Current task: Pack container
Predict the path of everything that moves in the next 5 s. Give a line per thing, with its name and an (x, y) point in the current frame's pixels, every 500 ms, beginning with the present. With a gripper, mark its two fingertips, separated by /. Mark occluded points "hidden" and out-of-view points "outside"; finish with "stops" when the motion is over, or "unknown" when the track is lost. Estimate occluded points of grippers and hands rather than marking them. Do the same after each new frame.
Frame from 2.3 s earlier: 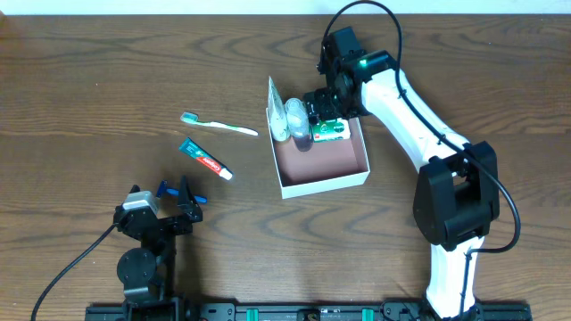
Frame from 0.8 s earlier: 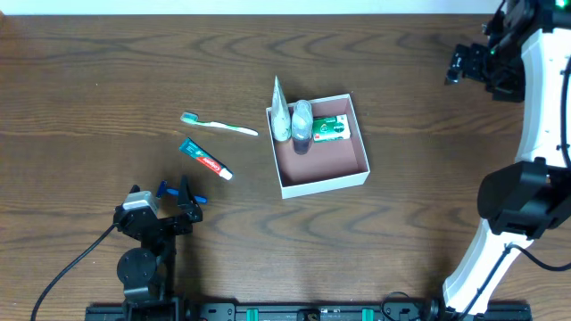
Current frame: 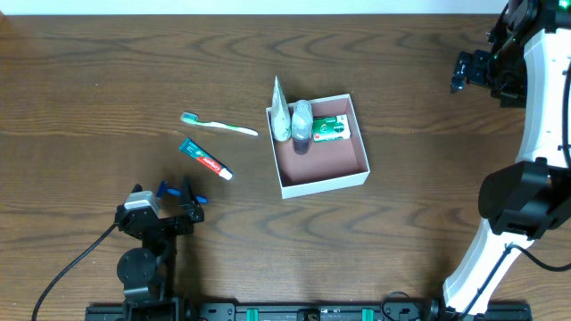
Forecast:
blue razor: (181, 193) (181, 193) (181, 193) (181, 193) (181, 193) (181, 193) (183, 192) (186, 189) (208, 178) (238, 163) hidden
robot's left gripper: (143, 180)/(189, 176) (149, 188)/(193, 178) (171, 179)/(210, 162) (176, 203)/(201, 168) (181, 211)/(201, 175) (179, 209)/(197, 174) (179, 194)/(184, 184) (180, 190)/(180, 189) (197, 163)/(199, 162) (274, 151)/(276, 152) (322, 165)/(323, 167)

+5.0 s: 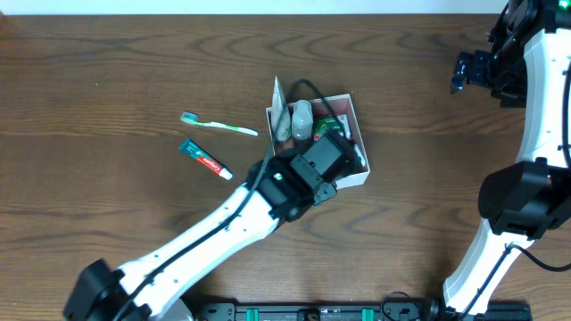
Colgate toothpaste tube: (205, 159) (205, 159) (205, 159) (205, 159) (205, 159) (205, 159) (205, 159) (205, 162) (204, 159) (202, 143) (228, 131)
robot's left gripper: (322, 165)/(323, 167) (320, 157)/(321, 181) (328, 129)/(334, 174) (253, 108)/(301, 138) (188, 131)/(235, 117) (192, 163)/(220, 133) (199, 178)/(227, 151) (207, 168)/(219, 159) (211, 163)/(214, 161) (205, 153)/(209, 152) (248, 127)/(253, 128)

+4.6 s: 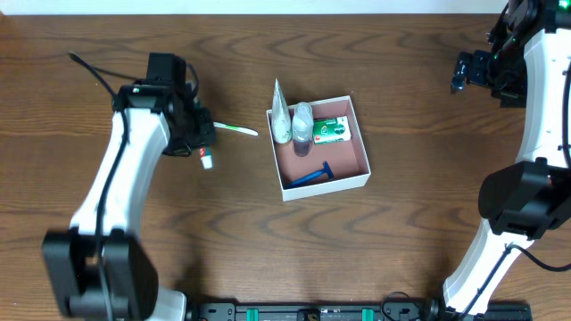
Colgate toothpaste tube: (202, 139) (228, 131) hidden (322, 154) (327, 177) hidden (328, 179) stops
robot's left gripper: (206, 136)/(210, 135) (265, 129)/(269, 131) (310, 134)/(314, 137) (330, 160)/(331, 165) (336, 160)/(338, 174) (344, 139)/(354, 157) (205, 84)/(240, 86) (194, 112)/(236, 101) (225, 128)/(256, 117) (225, 137)/(243, 111) (224, 149)/(239, 124)

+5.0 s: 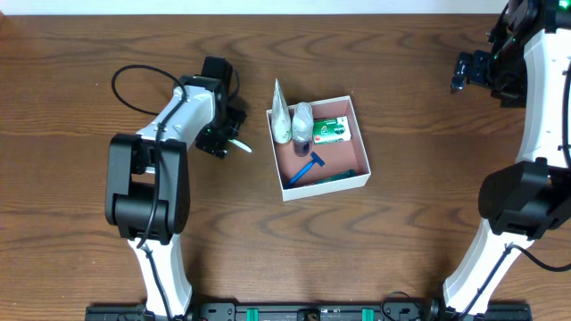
green and white toothbrush: (218, 133) (218, 133) (214, 137) (211, 140) (239, 119) (274, 95) (319, 124) hidden hidden (318, 155) (318, 155)
robot's left gripper: (225, 148)/(239, 124) (207, 147)/(227, 126) (215, 140)/(220, 135) (218, 138)/(218, 137) (210, 108)/(211, 108) (264, 85)/(266, 86) (327, 121)/(328, 123) (331, 148)/(331, 153) (328, 130)/(333, 175) (336, 129)/(347, 181) (209, 99)/(267, 133)

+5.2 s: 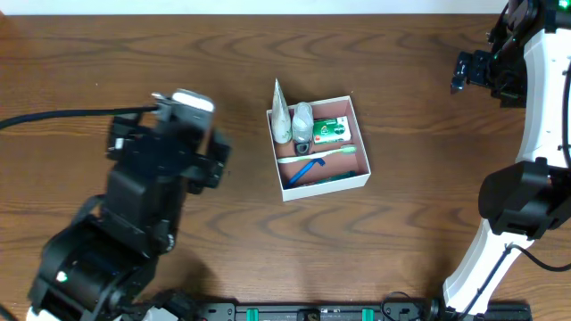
robot's left gripper: (156, 103)/(221, 126) (116, 93)/(184, 105) (129, 120)/(191, 133) (117, 134)/(178, 130) (128, 152)/(184, 150) (127, 170)/(179, 165) (145, 179)/(193, 175) stops
robot's right gripper: (453, 91)/(500, 105) (453, 91)/(500, 106) (453, 91)/(500, 106) (453, 91)/(500, 105) (453, 91)/(500, 105) (453, 91)/(500, 106) (453, 91)/(500, 106) (453, 91)/(500, 106) (453, 91)/(500, 106) (438, 79)/(490, 89) (464, 110)/(535, 115)

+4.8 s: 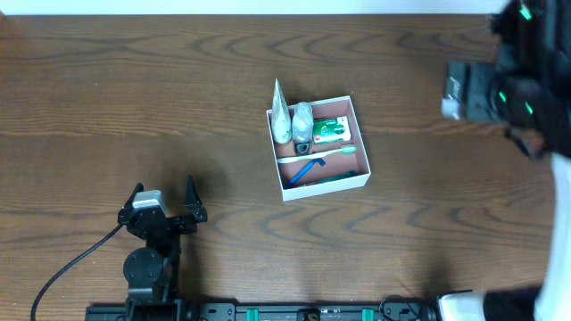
robot's right gripper: (447, 85)/(514, 89) (461, 99)/(528, 105) (433, 144)/(493, 133) (411, 172)/(464, 158) (410, 172)/(461, 165) (408, 181)/(455, 177) (408, 181)/(455, 177) (408, 181)/(455, 177) (414, 179)/(462, 178) stops

